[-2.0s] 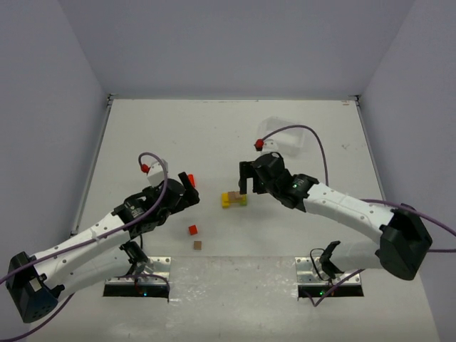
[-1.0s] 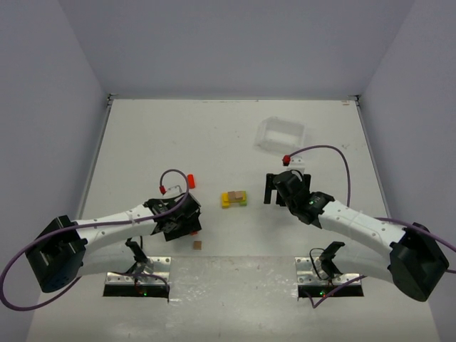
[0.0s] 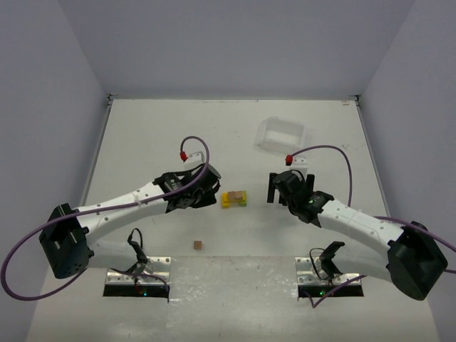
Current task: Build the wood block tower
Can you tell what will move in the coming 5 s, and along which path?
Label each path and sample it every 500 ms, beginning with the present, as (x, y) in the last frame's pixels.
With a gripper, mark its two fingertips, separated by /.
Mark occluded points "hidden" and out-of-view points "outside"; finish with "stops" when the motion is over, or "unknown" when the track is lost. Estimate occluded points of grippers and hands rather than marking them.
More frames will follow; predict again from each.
robot's left gripper: (208, 200)/(213, 199) (227, 186)/(232, 186) (235, 190)/(240, 191) (234, 191)/(239, 192) (232, 194)/(237, 194) stops
robot's right gripper: (272, 191)/(297, 194) (276, 189)/(301, 193) (279, 188)/(303, 193) (279, 189)/(304, 194) (280, 189)/(304, 194) (281, 189)/(305, 194) stops

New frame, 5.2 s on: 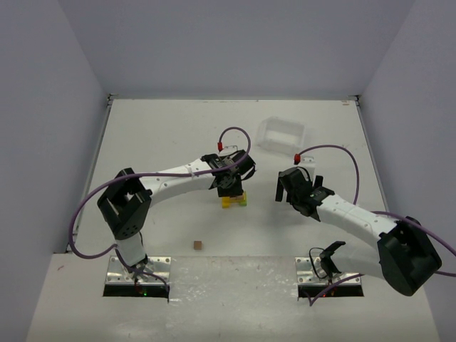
robot's left gripper: (231, 194)/(236, 194) (231, 194)/(237, 194) (230, 195)/(239, 195) (233, 195)/(242, 195) (222, 191)/(239, 190) (191, 187)/(216, 181) (177, 190)/(200, 181) stops
robot's right gripper: (283, 192)/(307, 196) (283, 192)/(307, 197) (283, 192)/(307, 197) (283, 192)/(307, 197) (276, 194)/(300, 196) (256, 184)/(278, 183) (243, 187)/(264, 183) (240, 193)/(261, 188) stops

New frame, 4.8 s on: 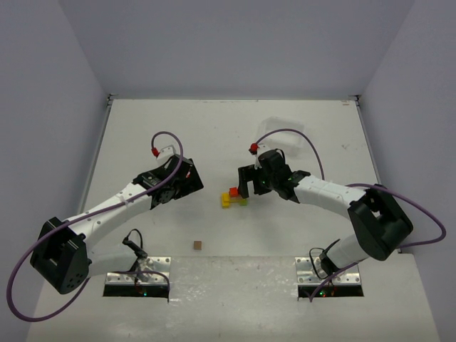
robot's left gripper: (175, 192)/(198, 185) (175, 192)/(198, 185) (175, 193)/(198, 185) (175, 193)/(198, 185) (174, 194)/(198, 187) (164, 201)/(187, 192) (162, 205)/(185, 195) (162, 204)/(185, 195) (162, 204)/(185, 195) (162, 204)/(185, 195) (165, 199)/(188, 191)
robot's right gripper: (238, 191)/(258, 186) (238, 191)/(258, 186) (237, 191)/(258, 187) (239, 192)/(260, 188) (240, 188)/(261, 179) (212, 264)/(215, 236) (192, 263)/(194, 239) (192, 253)/(195, 234) (195, 247)/(196, 243) (198, 232)/(198, 228) (224, 145)/(226, 140)

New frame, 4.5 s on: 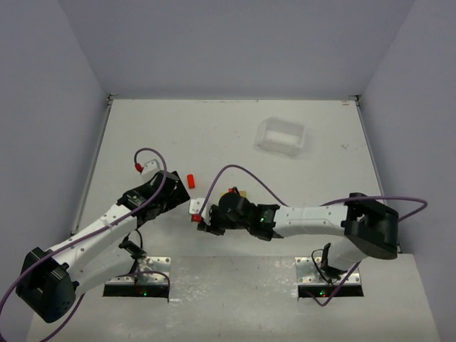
brown wooden cube: hidden hidden (247, 179) (245, 188) (243, 190) (243, 191) stops
robot's left gripper: (162, 204)/(185, 195) (165, 198)/(188, 190) (174, 188)/(197, 183) (182, 183)/(205, 181) (184, 182)/(207, 181) (186, 183)/(209, 182) (187, 184)/(210, 184) stops
robot's right gripper: (198, 228)/(199, 223) (226, 146)/(227, 142) (244, 181)/(244, 177) (242, 193)/(242, 189) (241, 194)/(241, 191) (240, 194)/(240, 191) (239, 193)/(238, 189) (237, 194)/(237, 190) (236, 194)/(236, 191) (237, 197)/(237, 188) (237, 204)/(236, 184)

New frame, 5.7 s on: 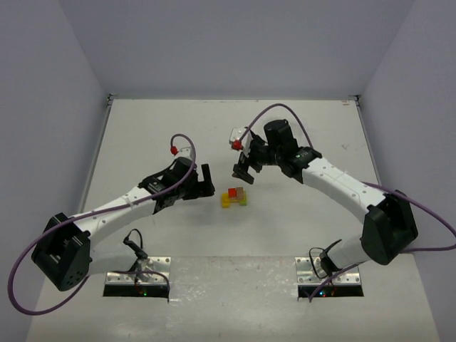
robot's left gripper: (190, 190)/(213, 189) (195, 193)/(219, 194) (198, 196)/(221, 197) (202, 192)/(225, 194) stops
robot's right gripper: (232, 175)/(239, 151) (248, 160)/(271, 153) (260, 184)/(283, 181) (256, 190)/(279, 187) (252, 191)/(274, 188) (251, 193)/(273, 189) stops

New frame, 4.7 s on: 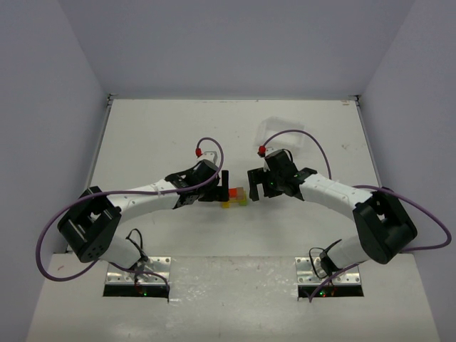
robot's left gripper: (205, 192)/(228, 195) (205, 192)/(228, 195) (206, 192)/(229, 195) (201, 191)/(224, 193) (193, 190)/(217, 190) (192, 189)/(216, 190) stops

